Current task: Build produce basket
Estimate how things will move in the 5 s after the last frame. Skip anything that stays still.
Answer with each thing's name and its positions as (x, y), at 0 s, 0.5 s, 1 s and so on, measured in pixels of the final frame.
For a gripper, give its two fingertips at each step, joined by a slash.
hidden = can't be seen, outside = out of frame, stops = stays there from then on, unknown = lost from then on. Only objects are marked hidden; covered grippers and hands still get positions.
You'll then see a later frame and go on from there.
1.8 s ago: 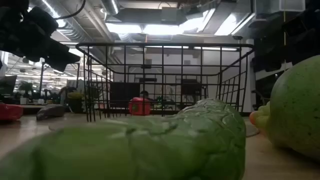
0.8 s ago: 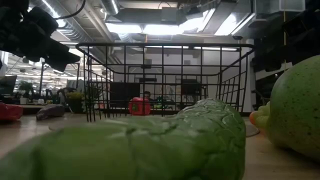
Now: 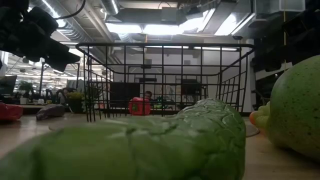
left gripper: (80, 58)/(78, 60) (80, 58)/(78, 60) (82, 48)/(81, 50) (85, 38)/(84, 40) (80, 13)/(83, 16) (74, 6)/(84, 12) stops
right gripper: (251, 62)/(253, 65) (250, 62)/(252, 66) (250, 48)/(251, 51) (249, 34)/(250, 37) (253, 41)/(261, 42) (265, 64)/(282, 63) (276, 82)/(297, 80) (278, 92)/(299, 91) (276, 100)/(297, 99) (273, 106)/(293, 105) (275, 109)/(292, 108)

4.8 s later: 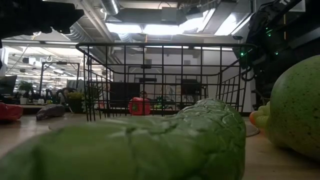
orange cluster with stem: hidden hidden hidden hidden (274, 91) (225, 60) (168, 25) (166, 41) (166, 36) (171, 35) (169, 61)
right gripper: (274, 108)/(293, 107) (276, 109)/(290, 109) (277, 111)/(287, 111) (277, 104)/(283, 104) (275, 85)/(279, 85) (227, 51)/(231, 51) (174, 23)/(176, 24) (172, 37)/(174, 39) (172, 28)/(174, 30) (174, 24)/(178, 27) (191, 38)/(194, 37)

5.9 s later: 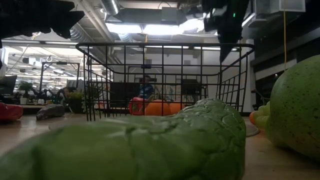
yellow pear: hidden hidden hidden hidden hidden hidden hidden (250, 102) (228, 64) (201, 27) (175, 89)
right gripper: (221, 63)/(225, 56) (235, 89)/(239, 84) (245, 107)/(250, 102) (248, 111)/(254, 106) (250, 114)/(257, 110) (250, 114)/(257, 110) (251, 113)/(256, 110) (241, 97)/(246, 95) (214, 50)/(218, 48) (192, 10)/(200, 10) outside

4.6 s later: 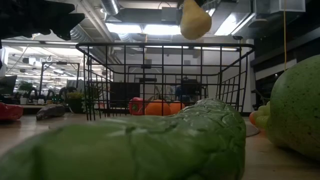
orange cluster with stem: (163, 107) (157, 107) (153, 107) stops
yellow pear: (195, 21) (173, 91) (169, 100) stops
small orange cluster: (263, 118) (263, 118) (263, 118) (263, 118) (262, 117) (262, 115) (262, 113) (257, 86) (238, 47) (211, 10) (201, 6)
right gripper: (188, 2)/(197, 3) outside (229, 22)/(236, 20) (257, 46)/(264, 39) (262, 74)/(273, 70) (267, 101)/(281, 101) (269, 109)/(281, 110) (258, 80)/(268, 79) (236, 40)/(245, 39) (210, 3)/(220, 3) (202, 1)/(213, 1)

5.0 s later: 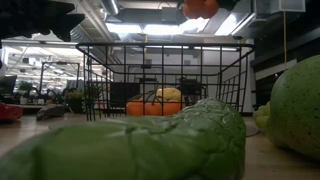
yellow pear: (169, 100) (169, 100) (158, 100) (147, 101) stops
small orange cluster: (201, 6) (194, 7) (193, 54) (192, 102) (191, 111) stops
purple sweet potato: (51, 112) (51, 112) (51, 112) (51, 112) (51, 112) (51, 112) (48, 112) (46, 112) (54, 104) (99, 65) (133, 29)
left gripper: (75, 6)/(85, 16) (75, 6)/(85, 16) (78, 6)/(86, 17) (82, 5)/(87, 18) (75, 35)/(81, 43) (52, 89)/(66, 85) (40, 106)/(59, 103) (36, 112)/(54, 111) (48, 108)/(59, 106) (95, 71)/(100, 67) (126, 36)/(131, 30)
right gripper: (202, 1)/(213, 1) (199, 1)/(214, 6) (206, 2)/(215, 9) (214, 3)/(216, 11) (217, 10)/(217, 18) (217, 11)/(217, 19) (218, 14)/(218, 22) (219, 17)/(219, 24) (219, 17)/(219, 24) (219, 18)/(219, 25) (219, 21)/(219, 29)

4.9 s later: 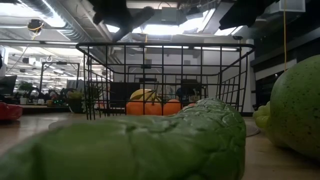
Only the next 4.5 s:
purple sweet potato: (133, 24) (131, 52) (129, 81) (127, 110) stops
left gripper: (126, 33)/(130, 27) (126, 46)/(131, 41) (125, 59)/(132, 55) (125, 71)/(133, 69) (119, 90)/(129, 88) (113, 109)/(126, 107) (114, 110)/(127, 108) (114, 110)/(127, 109) (114, 111)/(126, 110) (115, 111)/(124, 110)
right gripper: (219, 21)/(219, 28) (219, 23)/(219, 30) (218, 25)/(219, 31) (218, 26)/(218, 33) (218, 27)/(219, 34) (218, 28)/(219, 35) (219, 28)/(219, 35) stops

